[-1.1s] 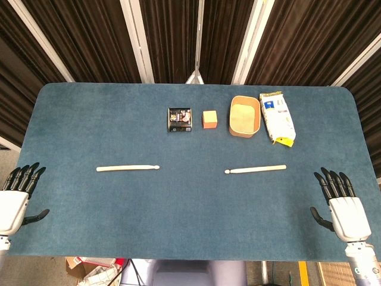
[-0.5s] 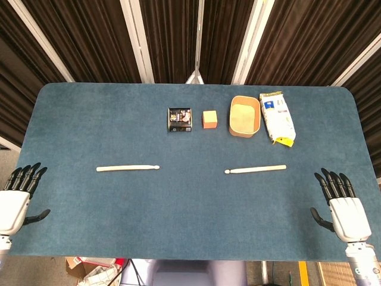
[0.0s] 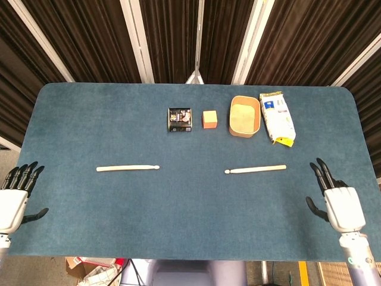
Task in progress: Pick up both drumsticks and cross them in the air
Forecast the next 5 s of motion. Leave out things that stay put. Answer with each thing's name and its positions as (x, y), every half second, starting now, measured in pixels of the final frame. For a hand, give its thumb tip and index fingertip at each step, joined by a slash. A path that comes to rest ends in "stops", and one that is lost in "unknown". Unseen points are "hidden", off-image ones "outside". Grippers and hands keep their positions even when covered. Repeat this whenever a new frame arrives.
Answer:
wooden drumstick: (255, 169) (255, 169) (255, 169) (255, 169) (255, 169) (255, 169) (255, 170) (254, 171) (249, 167) stops
left robot hand: (48, 209)/(44, 166) (49, 208)/(46, 166) (49, 208)/(45, 166) (49, 208)/(46, 166) (49, 208)/(46, 166) (49, 208)/(45, 166) (49, 207)/(46, 166) (50, 208)/(47, 165) (51, 207)/(48, 165) (57, 199)/(57, 156) (81, 185)/(86, 152)
right robot hand: (307, 197)/(311, 163) (284, 178)/(282, 163) (263, 182)/(258, 166) (258, 178)/(254, 162) (261, 173)/(257, 158) (268, 169)/(264, 155) (272, 171)/(269, 156) (271, 173)/(268, 160) (265, 175)/(264, 164) stops

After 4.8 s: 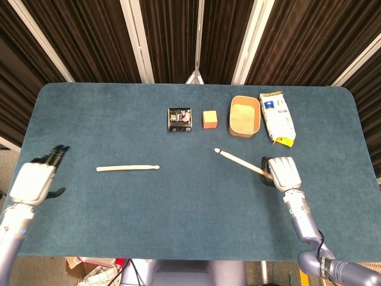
wooden drumstick: (128, 168) (128, 168) (128, 168) (128, 168) (128, 168) (129, 166) (132, 159) (150, 155) (174, 154) (183, 151) (187, 148)
wooden drumstick: (246, 164) (248, 165) (248, 164) (249, 164) (250, 165) (250, 165) (248, 166) (241, 160) (233, 147) (224, 141) (218, 139)
left robot hand: (65, 189)/(69, 147) (100, 181)/(105, 158) (117, 176)/(123, 157) (111, 175)/(117, 155) (113, 175)/(118, 159) (115, 176)/(119, 161) (120, 170)/(122, 156) (135, 165)/(138, 152) (159, 161)/(162, 149) (168, 157)/(171, 146) (172, 154)/(174, 143)
right robot hand: (262, 175)/(263, 165) (263, 176)/(263, 166) (263, 175)/(264, 165) (264, 175)/(265, 165) (264, 175)/(265, 165) (265, 175)/(265, 165) (262, 176)/(263, 166) (254, 171)/(256, 161) (245, 160)/(248, 149) (236, 155)/(240, 144) (232, 153)/(235, 142)

